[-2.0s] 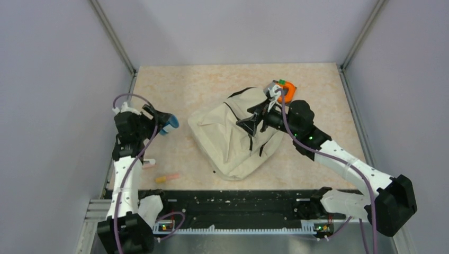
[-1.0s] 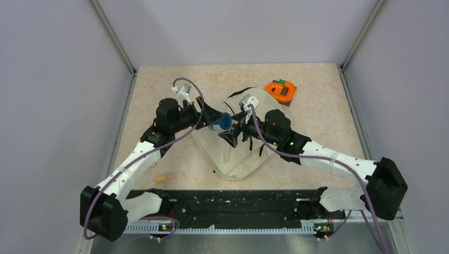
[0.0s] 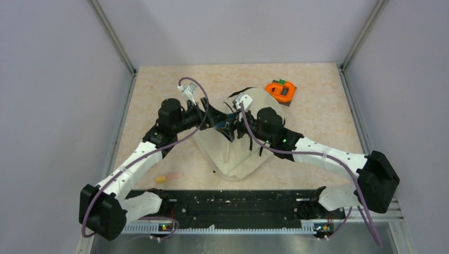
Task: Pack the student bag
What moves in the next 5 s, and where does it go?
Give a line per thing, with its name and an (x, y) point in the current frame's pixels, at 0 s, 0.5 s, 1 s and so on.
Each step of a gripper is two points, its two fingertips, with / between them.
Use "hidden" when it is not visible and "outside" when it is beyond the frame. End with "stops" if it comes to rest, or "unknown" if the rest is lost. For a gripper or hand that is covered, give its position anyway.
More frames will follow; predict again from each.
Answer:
blue jar with white label: (226, 122) (239, 114) (253, 109) (255, 112) (253, 113) (247, 115) (240, 116) (242, 121) (243, 123) (238, 121) hidden
robot's left gripper: (221, 119)/(230, 116) (210, 112)/(223, 111) (216, 111)/(233, 109) (219, 106)/(238, 106) (226, 112)/(229, 112) stops
robot's right gripper: (218, 128)/(227, 117) (229, 120)/(240, 112) (250, 111)/(262, 106) (250, 114)/(262, 109) (245, 115)/(256, 110) (233, 114)/(243, 109) (232, 122)/(238, 120) (233, 121)/(243, 117) (241, 117)/(251, 112) (230, 118)/(234, 116) (223, 121)/(226, 120)

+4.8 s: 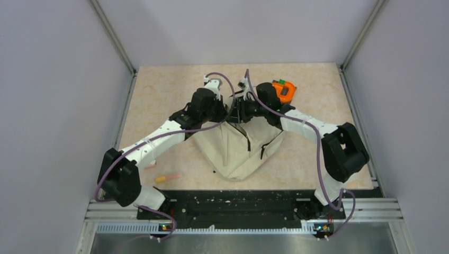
orange highlighter: (167, 178) (167, 178) (167, 178) (167, 178) hidden hidden hidden hidden hidden hidden (210, 112)
robot's left gripper: (227, 113)/(227, 113) (225, 112)/(225, 112) (208, 108)/(223, 107) (175, 147)/(193, 138) (167, 182)/(179, 166) (173, 186)/(181, 173) (171, 181)/(177, 170) (174, 176)/(176, 172) (180, 169)/(183, 166) (182, 155)/(186, 153) (204, 126)/(208, 126)
robot's right gripper: (224, 121)/(227, 120) (223, 125)/(229, 123) (233, 122)/(243, 119) (246, 113)/(261, 109) (253, 112)/(269, 109) (254, 113)/(269, 110) (253, 115)/(269, 112) (253, 115)/(268, 112) (253, 115)/(268, 112) (252, 115)/(267, 111) (242, 111)/(255, 107)

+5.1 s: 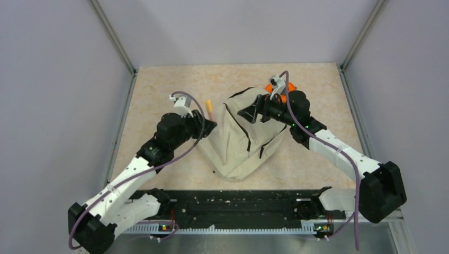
orange highlighter: (210, 112) (233, 114) (244, 108) (242, 110) (238, 116) hidden hidden hidden hidden hidden hidden
robot's left gripper: (212, 123)/(216, 123) (231, 126)/(234, 127) (224, 122)/(236, 126) (205, 122)/(218, 118) (203, 122)/(215, 117) (198, 122)/(210, 117) (186, 126)/(199, 118) (156, 136)/(170, 124) (136, 161)/(148, 143) (146, 175)/(154, 157) (150, 163)/(154, 155)
robot's right gripper: (238, 112)/(249, 108) (227, 109)/(235, 105) (237, 99)/(239, 98) (237, 99)/(238, 98) (231, 111)/(232, 111) (227, 122)/(228, 121) (226, 126)/(229, 124) (235, 116)/(245, 108) (242, 120)/(254, 113) stops

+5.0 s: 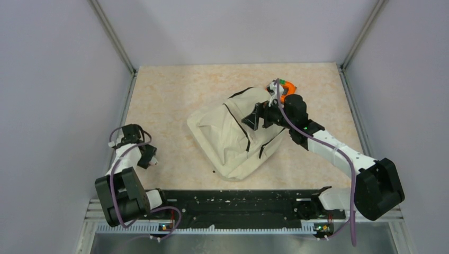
small white and pink stapler: (149, 162) (165, 142) (190, 119) (217, 109) (221, 107) (221, 107) (221, 108) (220, 108) (220, 109) hidden hidden
robot's left gripper: (149, 165)/(154, 156) (159, 145)/(163, 140) (186, 117)/(190, 113) (215, 111)/(218, 107) (219, 109)/(222, 105) (220, 108)/(223, 104) (219, 111)/(221, 107) (218, 111)/(220, 106) (219, 113)/(220, 108) (210, 118)/(218, 108) (188, 136)/(198, 125)
robot's right gripper: (243, 120)/(255, 114) (242, 121)/(255, 115) (231, 123)/(242, 115) (211, 125)/(224, 114) (216, 115)/(223, 111) (216, 115)/(225, 108) (216, 114)/(227, 105) (215, 113)/(226, 103) (213, 114)/(218, 109) (229, 104)/(234, 101) (243, 117)/(247, 115)

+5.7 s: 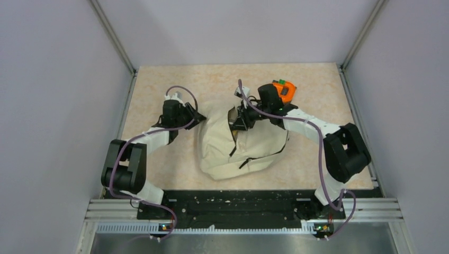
robot's left gripper: (202, 120)/(206, 118) (195, 116)/(205, 113) (205, 119)/(215, 117) (198, 118)/(211, 120) (216, 147)/(227, 153) (219, 153)/(227, 159) (222, 155)/(228, 159) (224, 153)/(224, 153) (227, 141)/(227, 141) (228, 139)/(228, 139) (227, 134)/(227, 134)
robot's right gripper: (230, 129)/(231, 126) (226, 122)/(229, 120) (219, 120)/(225, 116) (228, 120)/(242, 110) (243, 132)/(257, 126) (244, 135)/(258, 129) (245, 137)/(259, 131) (244, 143)/(256, 136) (234, 155)/(245, 145) (226, 155)/(238, 146) (231, 146)/(231, 145)

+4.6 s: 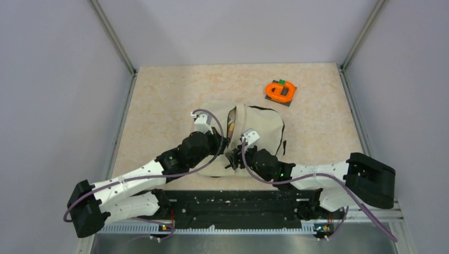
robot's left gripper: (228, 139)/(228, 139) (228, 132)/(228, 132) (230, 130)/(230, 130) (233, 127)/(233, 127) (234, 125)/(234, 125) (233, 125)/(233, 125) (240, 127)/(240, 127) (240, 123)/(240, 123) (235, 121)/(235, 121) stops
robot's right gripper: (226, 153)/(237, 146) (230, 146)/(231, 146) (231, 148)/(231, 147) (232, 147)/(236, 145) (230, 138)/(241, 133) (234, 136)/(234, 135) (239, 142)/(240, 142) (235, 145)/(241, 142) (242, 138)/(254, 127) (233, 128)/(237, 121) (232, 125)/(233, 123)

